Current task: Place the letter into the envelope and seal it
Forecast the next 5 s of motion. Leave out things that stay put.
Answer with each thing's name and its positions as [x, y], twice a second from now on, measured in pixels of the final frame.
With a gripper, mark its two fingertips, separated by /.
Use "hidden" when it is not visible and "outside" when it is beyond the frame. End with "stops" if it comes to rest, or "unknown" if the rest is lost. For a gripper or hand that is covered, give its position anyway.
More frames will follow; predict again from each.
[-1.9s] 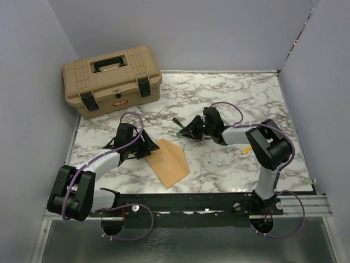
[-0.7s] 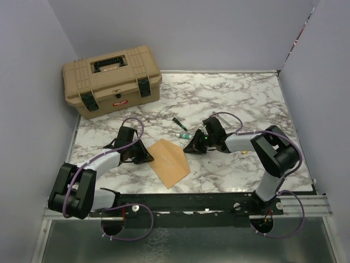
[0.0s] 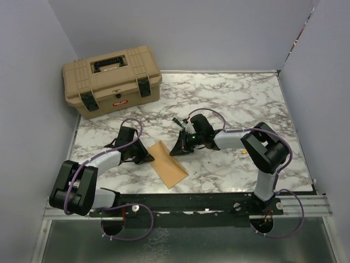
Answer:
robot's left gripper: [154, 159]/[154, 159] [155, 158]/[155, 158] [160, 142]/[160, 142] [162, 147]/[162, 147] stops
robot's right gripper: [170, 154]/[171, 155] [169, 158]/[170, 158] [168, 159]/[170, 158] [170, 158]/[171, 157] [165, 156]/[165, 156] [167, 159]/[168, 159] [167, 162]/[170, 161] [170, 164]/[171, 164] [174, 168]/[174, 168] [177, 166]/[178, 165] [169, 153]/[170, 153]

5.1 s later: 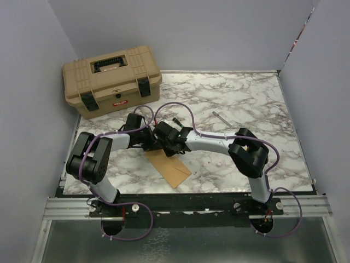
green and white glue stick: hidden [185, 136] [185, 136] [185, 136] [185, 136] [185, 136] [185, 136] [185, 136] [184, 137] [172, 103] [171, 98]
robot's left gripper: [163, 147]/[163, 147] [163, 147]/[163, 147] [163, 147]/[163, 147] [164, 147]/[164, 147] [161, 145]/[167, 141] [155, 131]/[166, 128] [144, 132]/[157, 127] [142, 132]/[155, 126] [143, 133]/[157, 126] [163, 107]/[171, 103] [159, 96]/[165, 95]
robot's right gripper: [167, 153]/[169, 152] [169, 159]/[171, 158] [172, 163]/[174, 161] [182, 170]/[184, 168] [188, 153]/[198, 151] [187, 134]/[195, 132] [180, 134]/[185, 130] [184, 144]/[188, 140] [186, 143]/[187, 142] [171, 107]/[172, 107] [171, 105]/[172, 105]

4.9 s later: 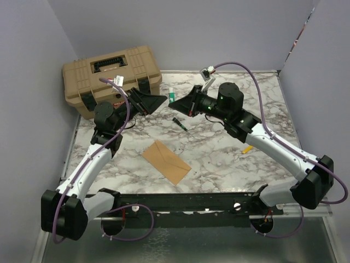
green and white glue stick: [172, 96] [167, 102] [165, 102] [165, 103] [165, 103] [164, 100] [161, 96] [159, 90] stops
robot's left gripper: [159, 97]/[166, 96] [164, 97]/[168, 97] [167, 100]/[168, 100] [168, 101]/[169, 101] [168, 99]/[168, 99] [167, 98]/[168, 98] [163, 93]/[163, 92] [160, 87]/[160, 86] stops
robot's right gripper: [171, 105]/[172, 104] [166, 111]/[166, 110] [164, 111]/[165, 111] [163, 112]/[166, 110] [164, 116]/[166, 114] [163, 112]/[164, 112] [163, 104]/[165, 103] [164, 97]/[168, 94] [168, 93]/[179, 93] [162, 100]/[164, 105] [162, 97]/[163, 101]

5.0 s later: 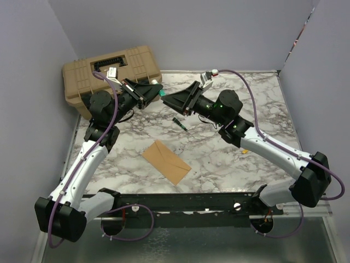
robot's right gripper: [162, 97]/[163, 101] [162, 96]/[163, 98] [163, 93]/[164, 93] [164, 91]/[176, 82] [168, 99]/[175, 102] [168, 97]/[169, 99] [168, 99]/[168, 99] [167, 100]/[167, 102] [164, 99]/[166, 102] [163, 99]/[164, 99] [159, 96]/[161, 95]

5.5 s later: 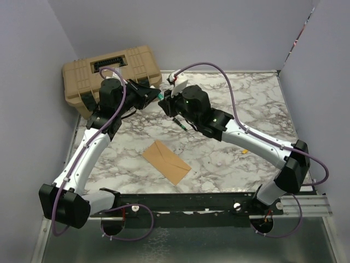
green and white glue stick: [157, 94] [159, 94] [158, 95] [151, 98] [146, 101] [147, 108] [151, 112] [155, 114] [162, 118] [169, 125] [171, 128]
small clear glue cap: [219, 164] [219, 164] [219, 164] [219, 164] [219, 164] [219, 164] [219, 164] [215, 158] [195, 132] [180, 124] [177, 124]
robot's left gripper: [159, 92]/[159, 91] [157, 95]/[162, 92] [161, 96]/[162, 95] [154, 97]/[156, 97] [148, 101]/[150, 102] [150, 109]/[152, 110] [154, 113]/[156, 114] [158, 115]/[159, 116] [164, 119]/[166, 121] [171, 126]/[172, 128] [172, 127]/[174, 129]
robot's right gripper: [161, 101]/[164, 99] [160, 103]/[162, 102] [157, 105]/[159, 104] [156, 112]/[166, 107] [182, 126]/[196, 125] [212, 154]/[228, 157] [215, 162]/[223, 163] [218, 162]/[218, 162] [197, 131]/[198, 131] [182, 124]/[183, 125] [180, 124]/[181, 125]

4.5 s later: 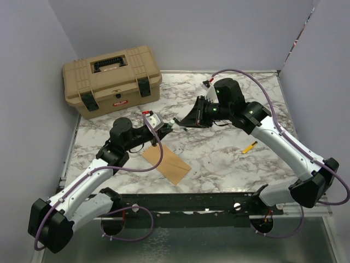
green and white glue stick: [170, 126] [171, 128] [171, 129] [172, 130] [176, 129] [178, 128] hidden hidden hidden [187, 140] [186, 137]
small clear glue cap: [179, 124] [177, 124] [174, 124] [176, 126] [179, 126] [181, 125] hidden hidden hidden [191, 138] [190, 134]
robot's left gripper: [171, 126]/[173, 128] [173, 127]/[174, 130] [174, 129]/[175, 131] [176, 130]/[177, 133] [177, 130]/[178, 132] [178, 130]/[178, 132] [179, 131]/[180, 134] [182, 136]/[183, 139] [184, 143]/[184, 145] [186, 142]/[187, 145] [188, 137]/[189, 140]
robot's right gripper: [182, 125]/[183, 125] [179, 124]/[181, 125] [177, 123]/[178, 124] [178, 125]/[179, 125] [180, 125]/[182, 126] [181, 127]/[183, 127] [182, 130]/[184, 131] [185, 136]/[186, 136] [187, 143]/[188, 143] [184, 139]/[190, 141] [184, 130]/[191, 132]

